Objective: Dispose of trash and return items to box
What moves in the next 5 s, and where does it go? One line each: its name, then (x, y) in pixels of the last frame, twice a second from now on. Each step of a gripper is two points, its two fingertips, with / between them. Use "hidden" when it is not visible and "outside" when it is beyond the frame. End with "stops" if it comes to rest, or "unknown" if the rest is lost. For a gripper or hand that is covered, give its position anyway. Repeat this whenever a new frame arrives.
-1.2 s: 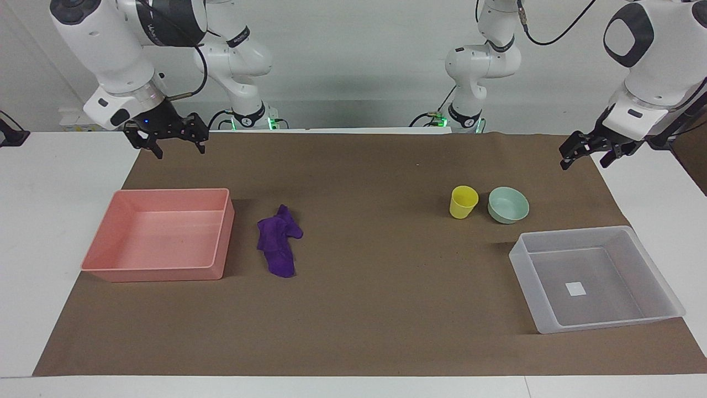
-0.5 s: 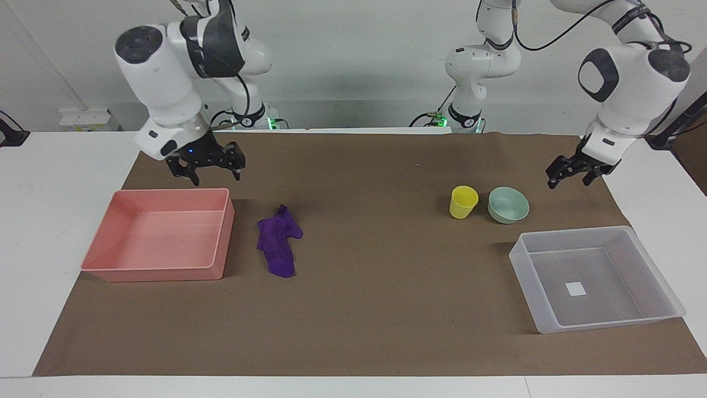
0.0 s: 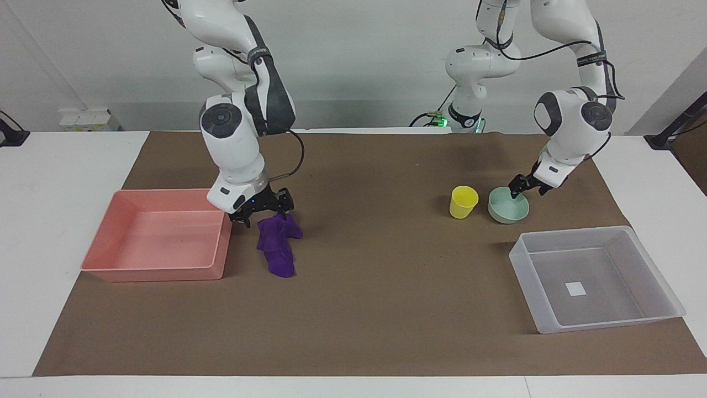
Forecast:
purple cloth: (278, 240) (279, 240) (282, 239) (260, 231) (214, 214) (184, 220) (188, 229) (193, 232) stops
pale green bowl: (508, 205) (505, 204) (509, 198) (545, 202) (581, 263) (571, 281) stops
robot's left gripper: (515, 197)/(541, 194) (511, 202)/(516, 201) (515, 203)/(517, 202) (564, 191)/(567, 190) (596, 257)/(598, 257) (582, 278)/(583, 278) (577, 278)/(596, 271) (581, 177)/(610, 169) (546, 184)/(578, 178) (478, 205)/(507, 200) (469, 203)/(495, 199)
robot's right gripper: (250, 225)/(283, 219) (264, 238)/(291, 232) (276, 238)/(279, 237) (255, 225)/(258, 224) (208, 206)/(212, 205) (170, 210)/(174, 210) (179, 219)/(185, 219) (168, 219)/(194, 217) (183, 201)/(215, 198) (188, 170)/(224, 166) (178, 148)/(217, 143)

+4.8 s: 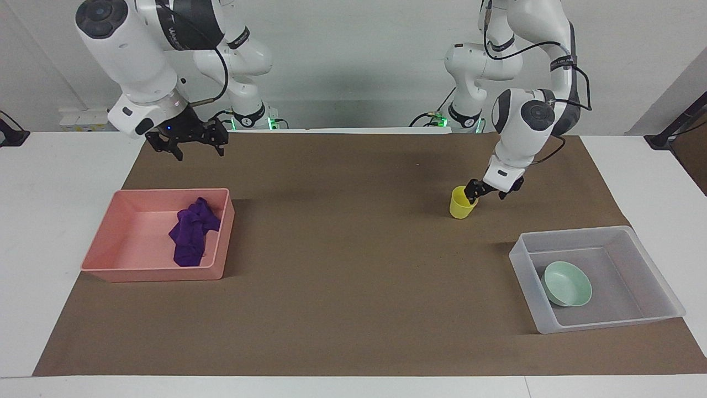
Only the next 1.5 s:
yellow cup: (463, 201) (466, 203) (507, 207) (583, 257)
robot's left gripper: (472, 203)/(500, 199) (473, 206)/(485, 204) (516, 206)/(516, 205) (595, 252)/(596, 252)

